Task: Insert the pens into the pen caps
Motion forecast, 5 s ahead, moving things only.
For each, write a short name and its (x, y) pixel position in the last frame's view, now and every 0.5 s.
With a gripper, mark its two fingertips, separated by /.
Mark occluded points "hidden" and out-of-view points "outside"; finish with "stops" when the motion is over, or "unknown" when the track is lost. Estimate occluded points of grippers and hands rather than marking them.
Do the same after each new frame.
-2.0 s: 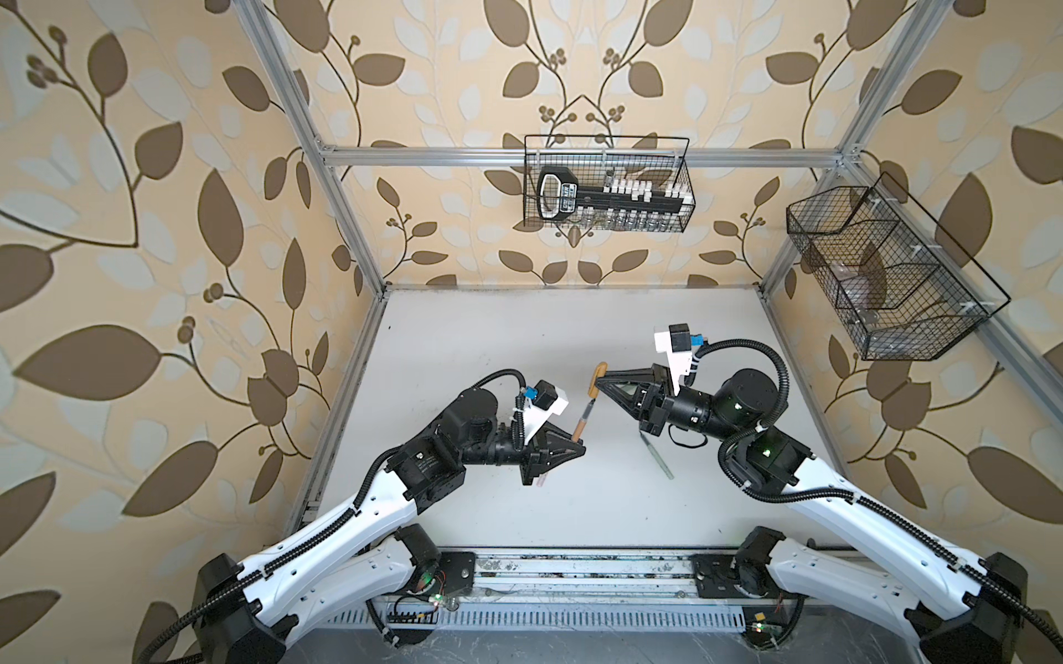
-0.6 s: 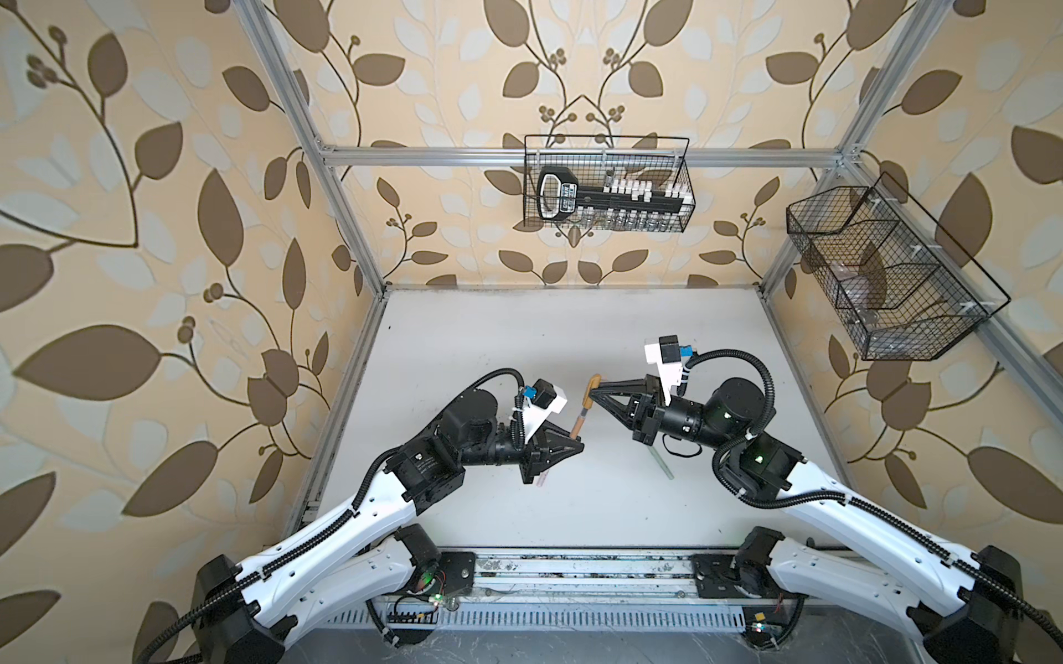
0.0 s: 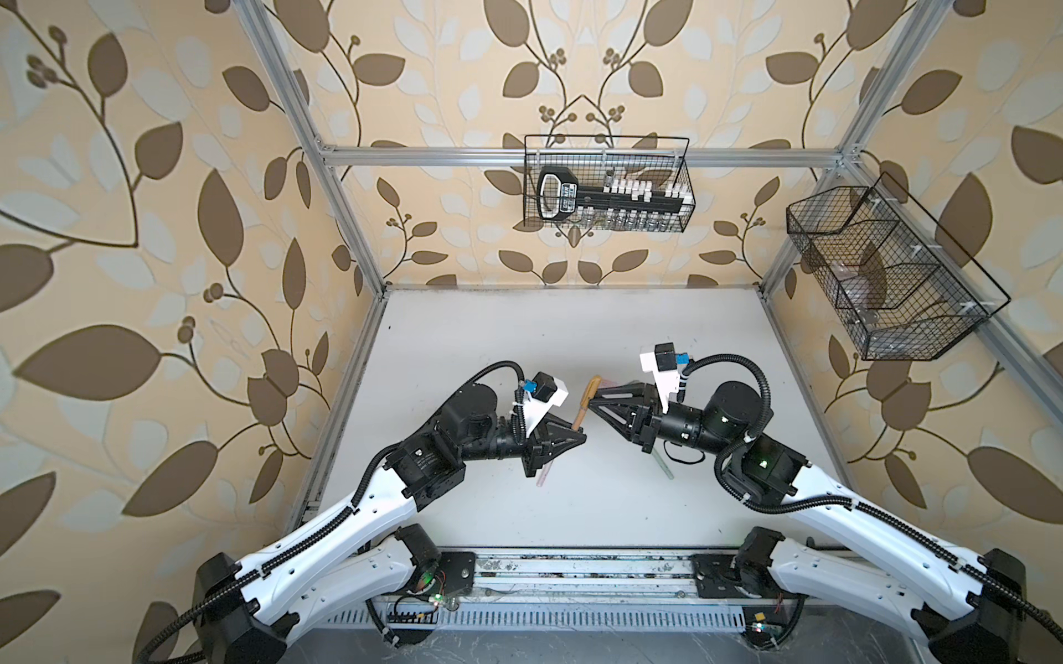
orange pen: (583, 412) (586, 408) (586, 408) (586, 408) (586, 403) (588, 385) (591, 372) (594, 369) (588, 385) stops
orange pen cap: (590, 392) (595, 390) (593, 390) (593, 390) (595, 385) (600, 370) (603, 357) (607, 354) (601, 370) (592, 367) (590, 368)
robot's left gripper: (582, 432)/(584, 437) (586, 431)/(588, 435) (585, 431)/(587, 435) (585, 431)/(587, 435) (584, 421)/(587, 426) (582, 402)/(584, 406) (583, 389)/(584, 392) (586, 378)/(588, 381) (577, 402)/(578, 405) stops
robot's right gripper: (590, 403)/(593, 395) (607, 389)/(613, 371) (596, 390)/(600, 376) (589, 386)/(591, 381) (591, 381)/(591, 378) (595, 367)/(596, 364) (596, 357)/(597, 356) (604, 353)/(606, 352) (595, 385)/(599, 378) (603, 392)/(609, 379) (594, 382)/(599, 371)

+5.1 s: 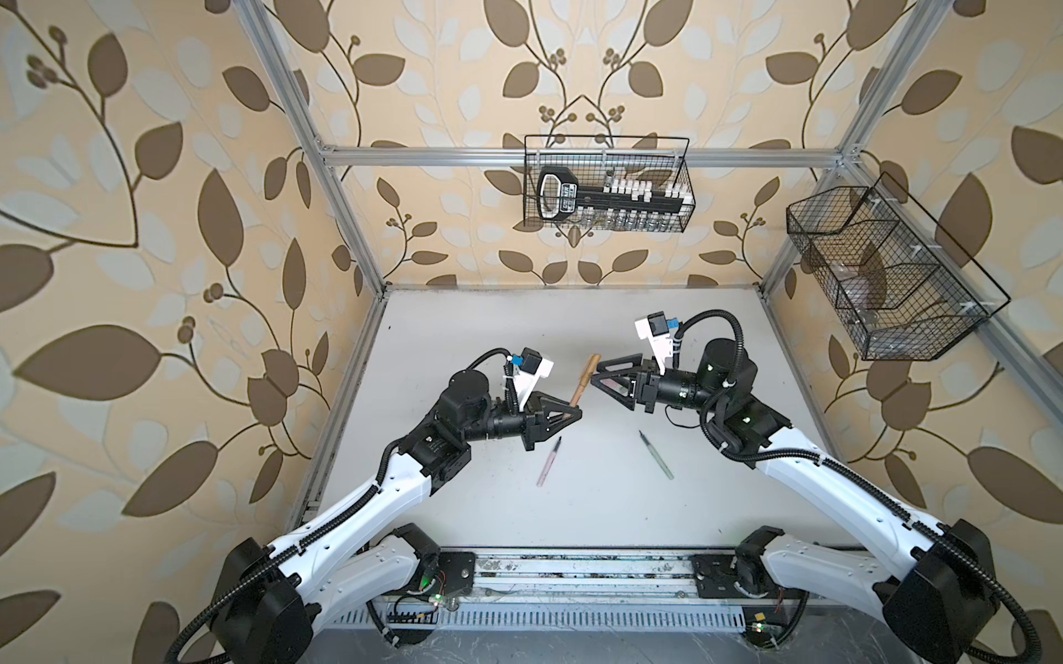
orange pen: (581, 385) (581, 386) (580, 384) (586, 370) (588, 371) (591, 364) (585, 366) (588, 401) (636, 386) (683, 380) (700, 384)
orange pen cap: (590, 369) (588, 370) (587, 369) (593, 355) (593, 356) (597, 350) (590, 353) (591, 381) (635, 366) (683, 362) (699, 368)
robot's left gripper: (579, 410)/(580, 413) (579, 412)/(581, 415) (577, 405)/(579, 407) (587, 390)/(589, 393) (587, 390)/(589, 393) (587, 380)/(588, 383) (585, 384)/(587, 386) (560, 370)/(574, 383) (505, 391)/(541, 397) (494, 413)/(531, 412) (481, 428)/(521, 424)
robot's right gripper: (592, 378)/(597, 367) (584, 361)/(587, 353) (584, 360)/(584, 359) (588, 348)/(589, 347) (588, 351)/(589, 350) (592, 344)/(593, 343) (590, 344)/(591, 343) (581, 382)/(583, 382) (626, 345)/(628, 345) (686, 355)/(689, 355) (696, 358)/(699, 358)

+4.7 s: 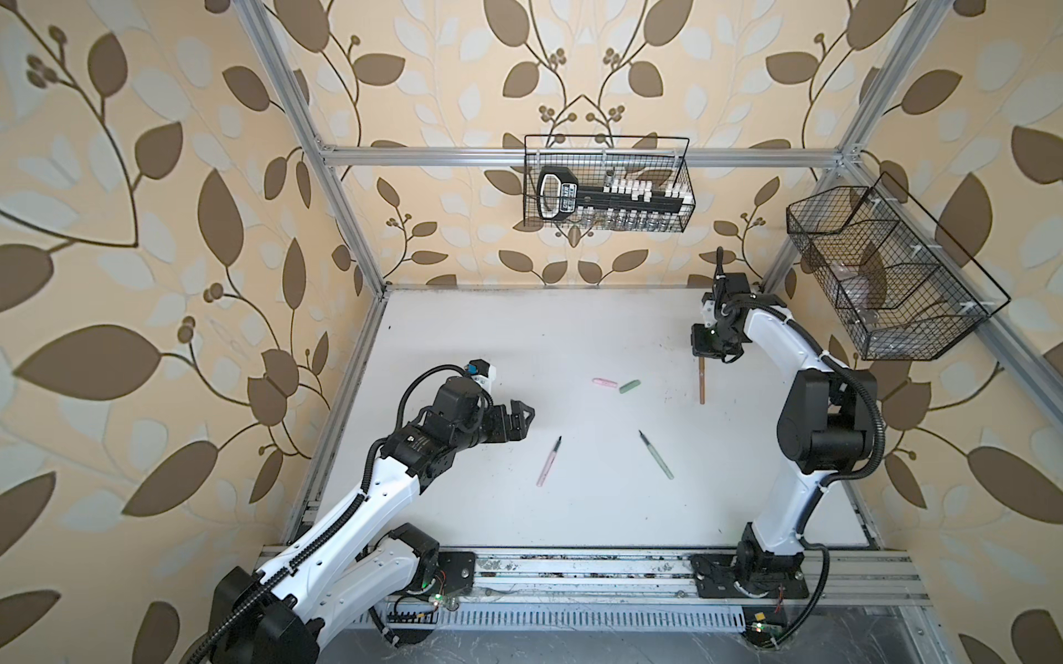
orange pen cap: (701, 364) (698, 370) (695, 370) (687, 370) (679, 370) hidden (679, 370) stops
robot's left gripper: (494, 415)/(532, 413) (474, 431)/(514, 426) (484, 447)/(525, 445) (487, 451)/(528, 449) (502, 462)/(541, 467) (519, 468)/(552, 479) (523, 474)/(551, 483) (532, 473)/(550, 480) (541, 476)/(553, 482) (546, 479)/(554, 483) (557, 472)/(560, 474)
robot's right gripper: (697, 353)/(700, 353) (695, 361)/(697, 361) (691, 362)/(694, 362) (686, 361)/(698, 361) (675, 345)/(692, 346) (635, 406)/(650, 405) (630, 419)/(643, 418) (638, 412)/(653, 412) (633, 418)/(650, 419) (617, 433)/(634, 434) (590, 445)/(608, 445)

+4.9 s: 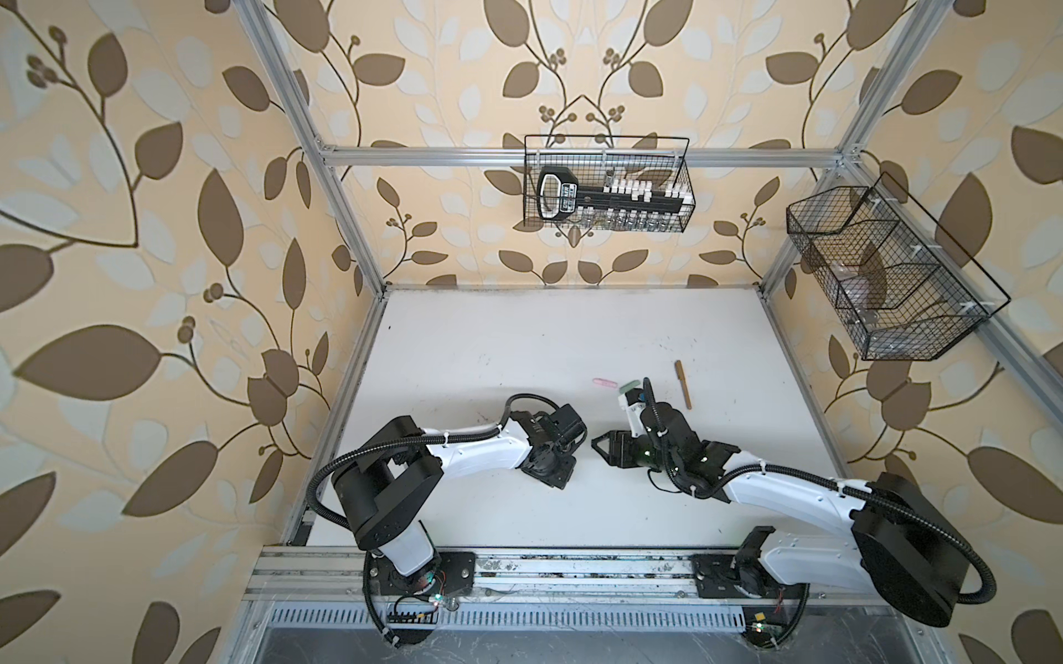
pink pen: hidden hidden (568, 435) (568, 434) (570, 430) (571, 425) (568, 423) (566, 422) (565, 420) (562, 417) (555, 411)
robot's left gripper: (555, 475)/(558, 477) (563, 461)/(565, 462) (562, 454)/(564, 455) (562, 453)/(564, 454) (546, 442)/(571, 453) (556, 446)/(578, 455) (559, 447)/(576, 453) (561, 448)/(568, 451) (563, 444)/(566, 446) (561, 438)/(565, 440) (551, 429)/(555, 432)
robot's right gripper: (593, 444)/(611, 443) (576, 435)/(592, 437) (567, 431)/(580, 434) (567, 425)/(570, 427) (570, 422)/(571, 422) (569, 415)/(570, 415) (565, 414)/(566, 415) (562, 415)/(563, 415) (563, 413)/(564, 414) (573, 400)/(586, 399) (604, 365)/(626, 360)

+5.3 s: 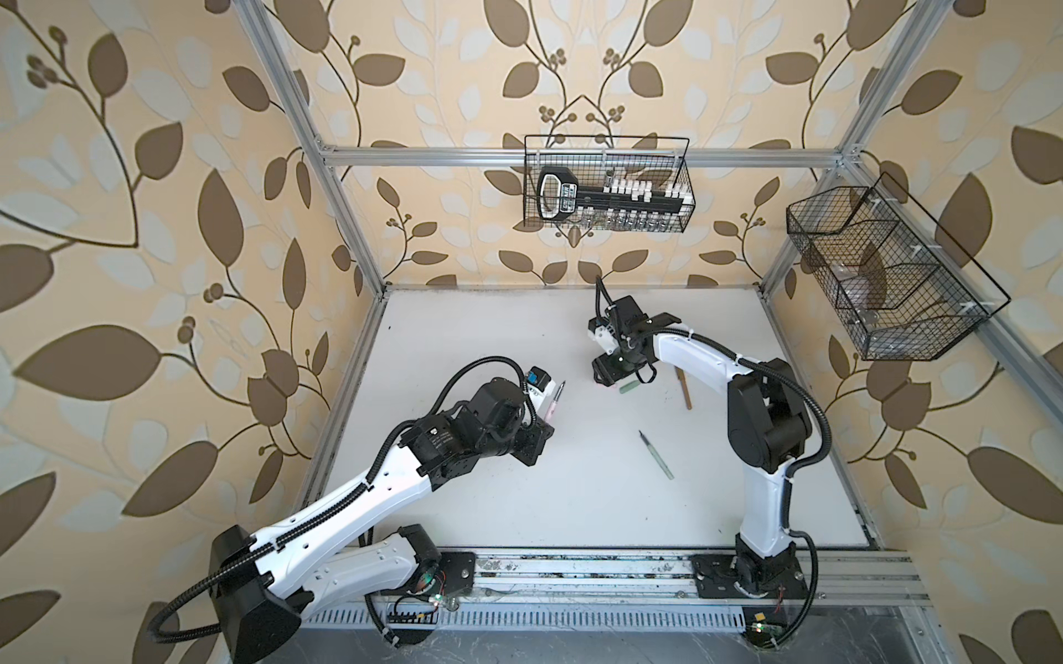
robot's right gripper: (597, 378)/(616, 367) (600, 383)/(618, 372) (592, 395)/(609, 385) (590, 389)/(610, 384) (587, 386)/(608, 384) (588, 393)/(609, 392) (585, 388)/(602, 386) (592, 388)/(606, 384) (591, 387)/(601, 383) (598, 393)/(603, 391) (599, 401)/(604, 400)

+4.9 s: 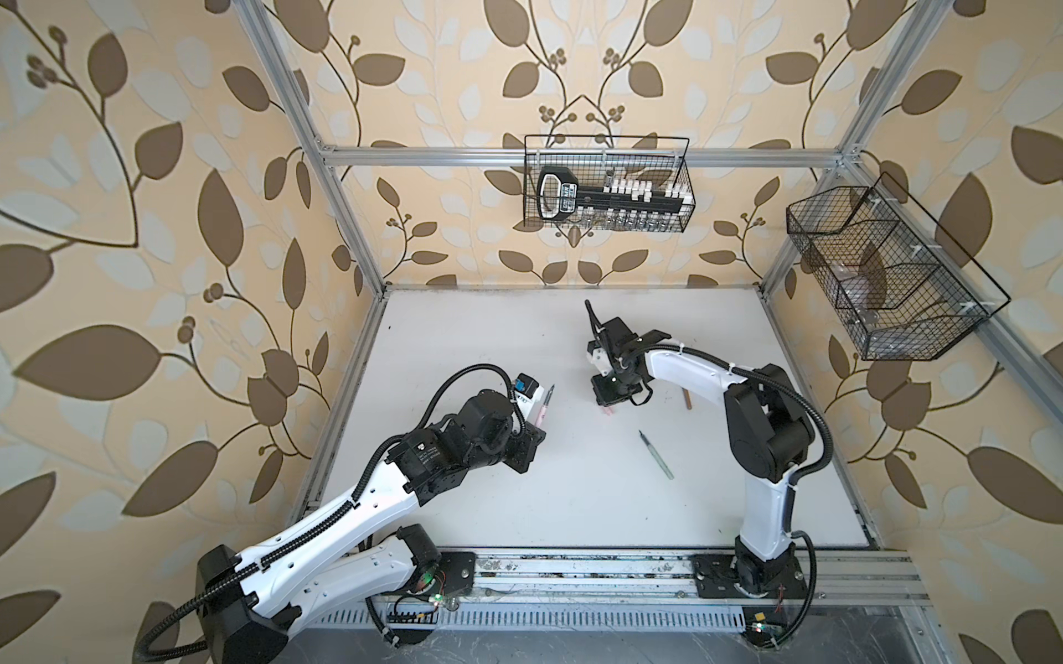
pink pen: (543, 410) (555, 407) (568, 405) stops
pink pen cap: (606, 403) (606, 387) (607, 367) (603, 361) (589, 363) (586, 360) stops
robot's left gripper: (539, 433)/(544, 436) (552, 432)/(557, 434) (567, 431)/(572, 434) (571, 429)/(575, 433) (570, 428)/(574, 432) stops
robot's right gripper: (600, 401)/(605, 400) (597, 381)/(601, 381) (603, 363)/(605, 363) (605, 353)/(608, 352) (588, 355)/(591, 354) (586, 353)/(588, 352) stops

